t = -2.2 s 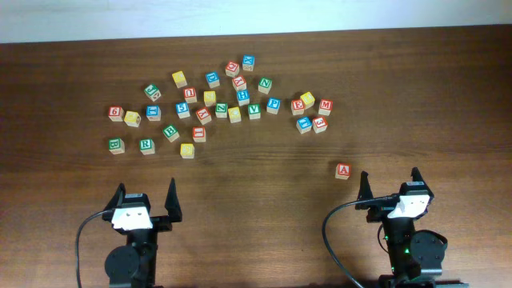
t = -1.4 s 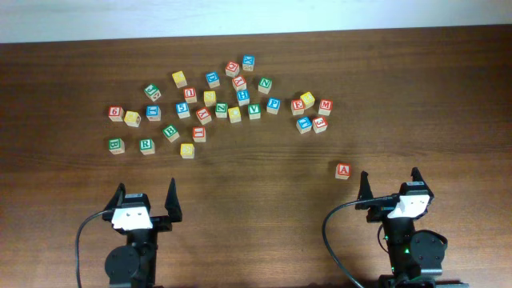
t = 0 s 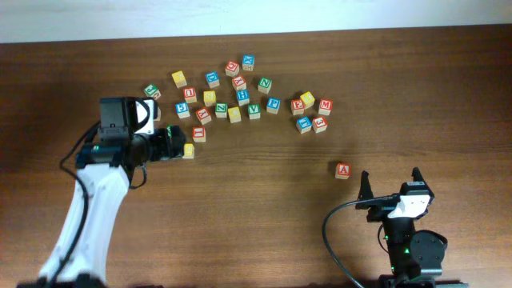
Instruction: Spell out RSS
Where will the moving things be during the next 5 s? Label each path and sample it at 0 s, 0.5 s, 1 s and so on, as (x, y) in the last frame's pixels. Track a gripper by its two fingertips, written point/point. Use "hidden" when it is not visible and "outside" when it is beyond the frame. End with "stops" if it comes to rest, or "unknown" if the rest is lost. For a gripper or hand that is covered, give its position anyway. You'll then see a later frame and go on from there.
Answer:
robot's left gripper: (147, 144)/(186, 140) (134, 142)/(155, 136) (139, 147)/(155, 143) (142, 147)/(154, 144) (141, 148)/(156, 144) (143, 147)/(153, 144) (144, 143)/(152, 141) (232, 170)/(239, 169) (224, 170)/(233, 169) (230, 166)/(241, 166) (225, 184)/(249, 185)

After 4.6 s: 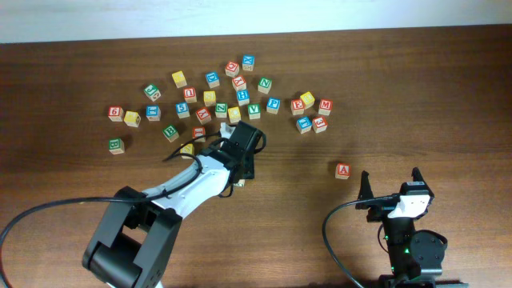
green R block: (239, 180) hidden hidden (216, 269) (219, 259) (220, 256) hidden hidden hidden hidden hidden
robot's left gripper: (232, 164)/(240, 164) (229, 186)/(246, 186) (234, 184)/(243, 185) (211, 268)/(221, 268) (209, 261)/(229, 262) (201, 248)/(229, 249) (208, 263)/(228, 264) (216, 259)/(224, 259) (215, 185)/(222, 184) (215, 188)/(225, 187) (223, 188)/(232, 187)

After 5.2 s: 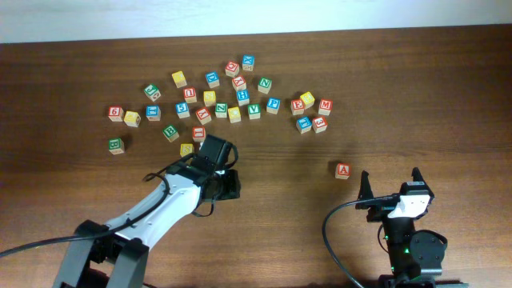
yellow S block: (187, 150) hidden hidden hidden (219, 149) (228, 159) (238, 171) (248, 184) stops
robot's left gripper: (218, 189)/(236, 187) (162, 156)/(192, 146) (177, 149)/(191, 147) (181, 151)/(192, 150) (191, 149)/(198, 148) (251, 179)/(259, 178) (246, 186)/(256, 186) (243, 186)/(261, 186) (127, 130)/(164, 111) (99, 150)/(133, 127) (100, 150)/(134, 127)
robot's right gripper: (365, 173)/(408, 171) (366, 173)/(408, 171) (366, 173)/(408, 171) (366, 173)/(408, 171) (366, 173)/(408, 171) (366, 173)/(408, 171) (366, 173)/(408, 171) (366, 173)/(408, 171) (366, 173)/(408, 171) (341, 186)/(377, 162) (285, 69)/(316, 55)

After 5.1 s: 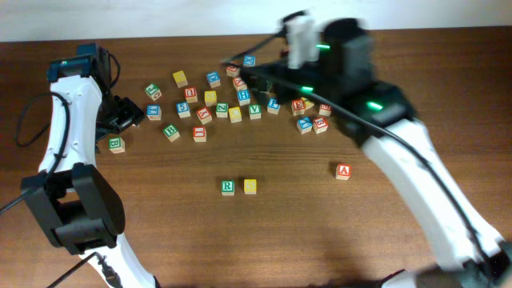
yellow S block: (210, 98) (210, 98) hidden hidden hidden (210, 98) hidden hidden hidden hidden (278, 190)
green Z block: (222, 110) (222, 110) hidden hidden hidden hidden hidden (247, 105) stops
robot's right gripper: (243, 71)/(276, 57) (194, 83)/(224, 81) (203, 110)/(227, 107) (204, 96)/(210, 95) (209, 113)/(209, 113) (204, 100)/(228, 98) (207, 104)/(217, 103) (231, 80)/(238, 79) (275, 163)/(281, 162) (268, 182)/(277, 181) (282, 151)/(294, 152)

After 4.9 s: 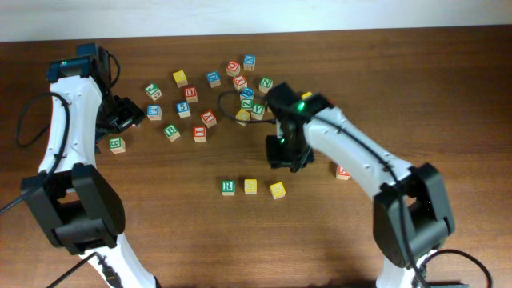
green R block: (228, 188) (228, 188) (228, 188) (228, 188) (228, 188) (234, 188) (248, 188) (255, 187) hidden hidden hidden
yellow S block: (250, 186) (250, 186) (250, 186) (250, 186) (250, 186) (250, 186) (260, 186) (267, 185) stops
robot's left gripper: (101, 151)/(134, 128) (112, 152)/(144, 128) (156, 169)/(192, 161) (168, 200)/(184, 193) (162, 202)/(186, 190) (212, 191)/(212, 191) (243, 188)/(243, 188) (246, 188)/(246, 188) (233, 186)/(233, 186) (255, 209)/(255, 209) (256, 204)/(256, 204)
robot's right gripper: (272, 165)/(284, 165) (344, 154)/(391, 161) (321, 166)/(339, 169) (282, 211)/(282, 211) (269, 201)/(269, 201) (307, 183)/(307, 183) (298, 183)/(298, 183) (288, 184)/(288, 184) (298, 184)/(298, 184) (311, 180)/(311, 180) (311, 181)/(311, 181)

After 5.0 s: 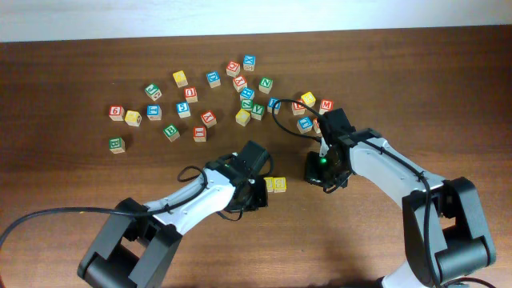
robot's left gripper: (256, 204)/(256, 204) (256, 202)/(256, 202) (257, 200)/(257, 200) (257, 199)/(257, 199) (255, 200)/(255, 200) (179, 182)/(179, 182) (176, 184)/(176, 184) (176, 184)/(176, 184) (178, 184)/(178, 184) (185, 190)/(185, 190) (238, 188)/(238, 188)
robot's right gripper: (311, 181)/(311, 181) (311, 181)/(311, 181) (311, 181)/(311, 181) (311, 181)/(311, 181) (313, 197)/(314, 197) (284, 201)/(284, 201) (280, 197)/(281, 197) (279, 196)/(280, 196) (279, 195)/(279, 195) (286, 204)/(286, 204) (292, 184)/(293, 184)

